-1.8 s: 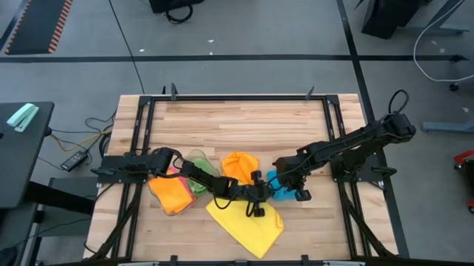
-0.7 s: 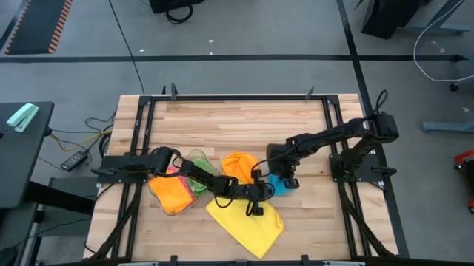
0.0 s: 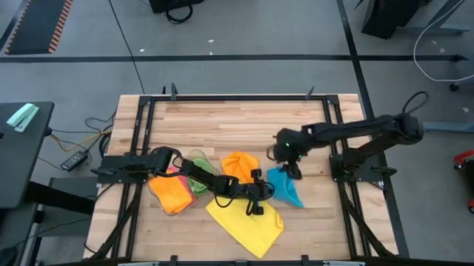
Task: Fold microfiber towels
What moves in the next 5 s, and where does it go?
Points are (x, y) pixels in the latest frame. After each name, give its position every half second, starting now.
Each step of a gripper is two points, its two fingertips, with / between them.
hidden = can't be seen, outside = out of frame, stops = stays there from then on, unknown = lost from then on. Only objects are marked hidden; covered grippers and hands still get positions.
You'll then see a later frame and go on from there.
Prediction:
blue microfiber towel: (283, 186) (283, 187) (283, 188) (282, 188) (283, 190) (283, 191) (282, 192) (279, 193) (277, 194) stops
robot's left gripper: (272, 193)/(272, 194) (272, 193)/(272, 194) (272, 193)/(272, 194) (272, 193)/(272, 194) (272, 193)/(272, 194) (278, 198)/(278, 200) (281, 206)/(281, 206) (284, 207)/(284, 208) (286, 205)/(286, 206) (281, 207)/(281, 208) (279, 208)/(279, 209)
robot's right gripper: (279, 171)/(278, 163) (292, 185)/(291, 177) (287, 191)/(286, 184) (295, 198)/(293, 191) (300, 194)/(299, 186) (299, 200)/(299, 193) (290, 205)/(291, 197) (281, 205)/(282, 197) (277, 205)/(278, 198) (284, 212)/(284, 205) (292, 211)/(292, 204)

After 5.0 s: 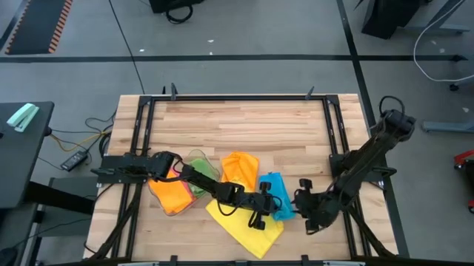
blue microfiber towel: (276, 197) (276, 197) (276, 197) (276, 195) (276, 194) (275, 193) (274, 193) (274, 192) (279, 197) (284, 205) (286, 205)
robot's left gripper: (279, 208)/(279, 209) (281, 212)/(281, 213) (279, 214)/(279, 215) (278, 218)/(275, 224) (279, 212)/(275, 220) (278, 210)/(277, 212) (277, 210)/(277, 211) (276, 209)/(276, 211) (275, 210)/(275, 213) (277, 205)/(277, 210) (276, 209)/(276, 211)
robot's right gripper: (292, 211)/(292, 204) (281, 210)/(280, 203) (288, 212)/(287, 204) (286, 207)/(286, 199) (286, 205)/(285, 197) (285, 215)/(283, 207) (287, 217)/(284, 205) (290, 211)/(286, 204) (289, 211)/(288, 211) (298, 227)/(298, 226) (293, 218)/(293, 218)

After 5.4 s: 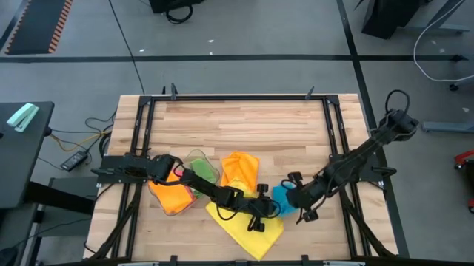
robot's left gripper: (275, 210)/(275, 211) (275, 210)/(275, 212) (274, 211)/(274, 212) (273, 212)/(273, 213) (277, 197)/(277, 198) stops
robot's right gripper: (290, 203)/(289, 203) (286, 192)/(285, 191) (285, 193)/(284, 189) (285, 194)/(284, 185) (286, 194)/(285, 185) (289, 205)/(286, 195) (286, 200)/(286, 193) (284, 190)/(285, 183) (283, 181)/(285, 174) (280, 198)/(279, 189) (281, 202)/(279, 190)

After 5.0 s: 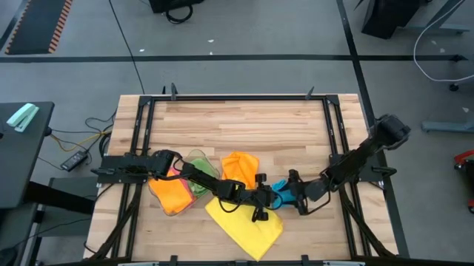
robot's left gripper: (276, 196)/(276, 198) (276, 196)/(276, 199) (276, 196)/(276, 199) (276, 196)/(276, 199) (276, 196)/(276, 199) (276, 197)/(276, 199) (272, 194)/(272, 196) (272, 184)/(273, 189) (282, 178)/(284, 191) (281, 172)/(284, 189) (282, 176)/(283, 187)
robot's right gripper: (281, 202)/(279, 190) (281, 200)/(278, 187) (283, 194)/(283, 182) (284, 200)/(282, 188) (281, 187)/(282, 176) (282, 188)/(283, 178) (285, 190)/(285, 189) (286, 185)/(286, 185) (291, 181)/(291, 180) (288, 183)/(288, 182) (285, 184)/(285, 183)

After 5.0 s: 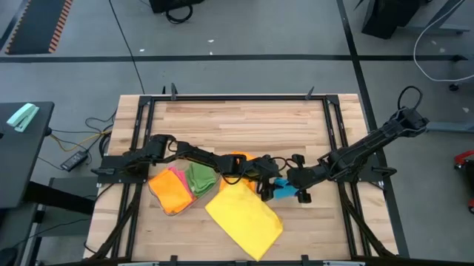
blue microfiber towel: (284, 188) (280, 184) (267, 178) (243, 169) (222, 163) (205, 166) (202, 170) (202, 175) stops
robot's left gripper: (282, 176)/(283, 187) (282, 181)/(282, 182) (270, 180)/(270, 181) (241, 170)/(241, 171) (221, 163)/(221, 165) (205, 167)/(205, 168) (197, 174)/(198, 175) (196, 176)/(197, 177) (195, 172)/(200, 180) (196, 162)/(201, 172) (217, 177)/(219, 186)
robot's right gripper: (285, 184)/(285, 183) (286, 185)/(286, 179) (291, 175)/(292, 163) (290, 172)/(292, 161) (290, 174)/(293, 162) (290, 176)/(293, 164) (290, 173)/(292, 162) stops

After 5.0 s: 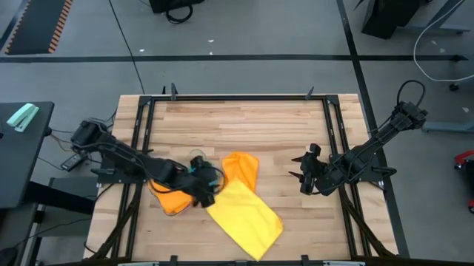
orange microfiber towel: (239, 173) (239, 173) (239, 173) (239, 172) (253, 165) (261, 162) (261, 166) (261, 171) stops
robot's left gripper: (217, 177)/(219, 186) (233, 167)/(236, 176) (238, 153)/(239, 162) (237, 159)/(238, 164) (262, 144)/(262, 144) (267, 148)/(267, 148) (273, 149)/(273, 150) (271, 152)/(271, 153) (272, 149)/(272, 150) (266, 144)/(265, 146) (258, 145)/(258, 146)
robot's right gripper: (289, 172)/(292, 160) (288, 172)/(291, 161) (288, 172)/(291, 161) (288, 172)/(290, 160) (286, 172)/(288, 160) (285, 173)/(288, 161) (276, 181)/(276, 170) (275, 195)/(272, 186) (265, 195)/(263, 186) (261, 192)/(260, 185) (266, 199)/(265, 194)

